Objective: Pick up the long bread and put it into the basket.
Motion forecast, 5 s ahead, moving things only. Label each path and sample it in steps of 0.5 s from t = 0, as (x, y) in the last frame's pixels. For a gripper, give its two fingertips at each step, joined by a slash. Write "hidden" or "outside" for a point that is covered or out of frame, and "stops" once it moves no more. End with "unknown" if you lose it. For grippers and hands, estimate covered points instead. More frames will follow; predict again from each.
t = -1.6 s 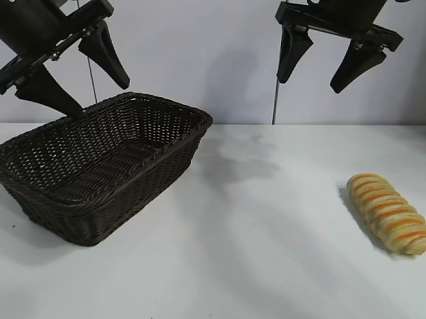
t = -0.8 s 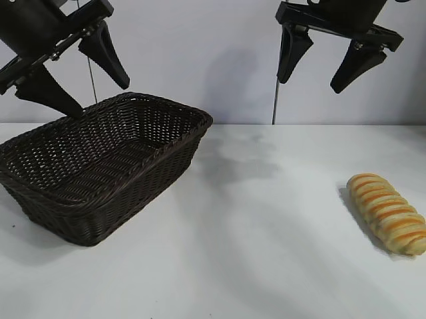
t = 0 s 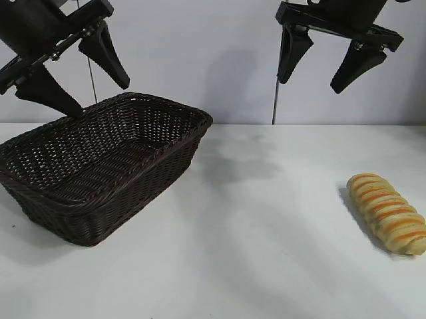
dark wicker basket: (102, 166) (102, 166) (102, 166) (102, 166) (102, 166) (102, 166) (102, 166) (102, 166) (103, 166) (115, 166) (134, 161)
left gripper: (81, 116)/(126, 87) (53, 108)/(105, 81) (26, 100)/(84, 74) (1, 127)/(46, 108) (0, 169)/(37, 144) (0, 184)/(42, 153) (0, 194)/(47, 159) (4, 211)/(54, 171) (19, 221)/(50, 192) (33, 205)/(42, 193) (45, 189)/(54, 178)

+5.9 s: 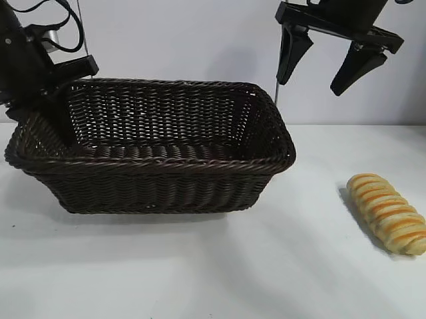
dark wicker basket: (152, 146) (165, 162) (166, 178) stops
left gripper: (61, 152)/(72, 146) (80, 166)/(91, 160) (83, 182)/(95, 175) (71, 154)/(96, 143) (59, 125)/(96, 111) (47, 97)/(97, 78) (66, 106)/(115, 85) (85, 116)/(134, 92) (94, 121)/(143, 95) stops
right gripper: (281, 84)/(335, 95) (279, 84)/(334, 95) (279, 84)/(333, 95) (279, 84)/(333, 95) (279, 84)/(333, 95) (279, 84)/(333, 95) (280, 85)/(335, 96) (282, 85)/(336, 96) (310, 95)/(367, 98) (351, 99)/(410, 97) (365, 156)/(423, 152)

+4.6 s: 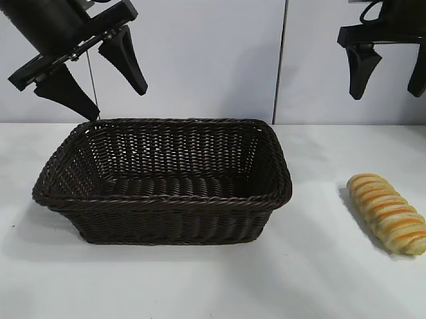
long striped bread: (387, 213) (387, 213) (387, 213) (389, 214) (392, 214) (389, 166) (384, 104) (333, 108) (259, 123) (212, 148) (203, 175)
right gripper: (356, 99)/(415, 96) (366, 164)/(424, 160) (366, 193)/(423, 187) (371, 206)/(416, 200) (376, 219)/(410, 213) (371, 174)/(403, 166) (363, 110)/(397, 101) (312, 117)/(346, 105) (240, 132)/(270, 119) (192, 151)/(225, 141) (181, 162)/(222, 154)

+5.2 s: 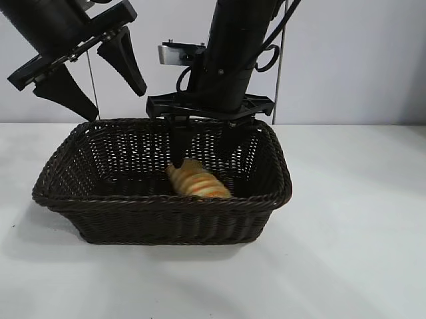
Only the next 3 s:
right gripper: (177, 167)/(222, 159) (185, 120)/(230, 118) (200, 78)/(245, 82) (236, 55)/(277, 66) (249, 51)/(291, 62) (252, 68)/(295, 79) (253, 82)/(296, 92)

